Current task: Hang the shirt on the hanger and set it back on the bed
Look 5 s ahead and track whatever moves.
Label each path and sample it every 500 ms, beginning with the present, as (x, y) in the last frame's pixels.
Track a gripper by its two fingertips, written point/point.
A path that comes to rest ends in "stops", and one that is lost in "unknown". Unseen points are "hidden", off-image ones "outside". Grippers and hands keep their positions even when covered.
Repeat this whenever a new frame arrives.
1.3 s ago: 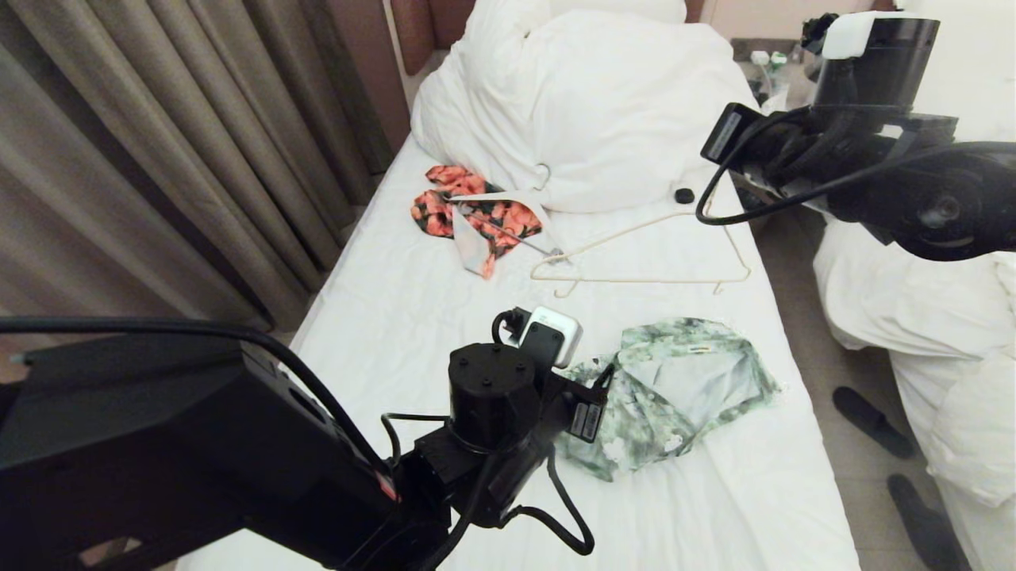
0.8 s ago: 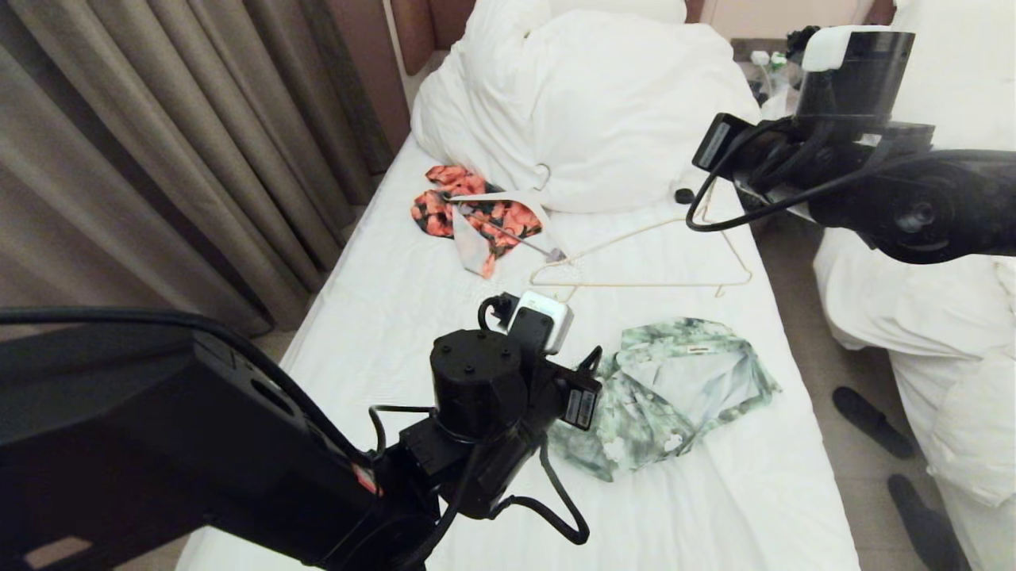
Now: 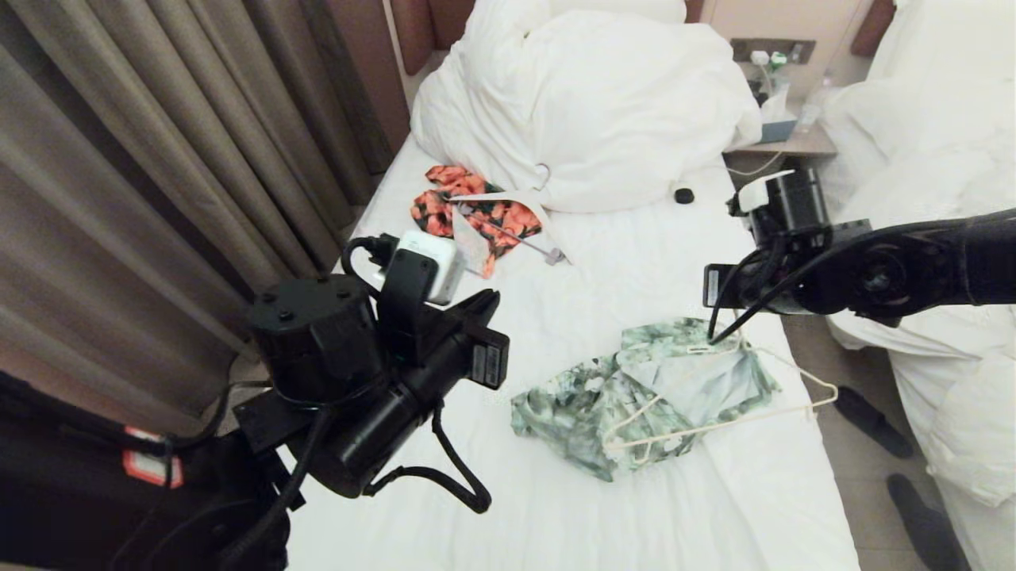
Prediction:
cream wire hanger: (718, 398) (678, 425) (667, 431) stops
robot's left gripper: (495, 299)/(497, 300) (377, 256)/(378, 256) (235, 215)/(237, 215) (44, 287)/(46, 288) outside outside outside outside stops
robot's right gripper: (727, 290)/(729, 290) (683, 336)/(708, 336) (701, 351)/(739, 351) (796, 374)/(797, 374) (1013, 362)/(1014, 362) outside outside outside outside stops

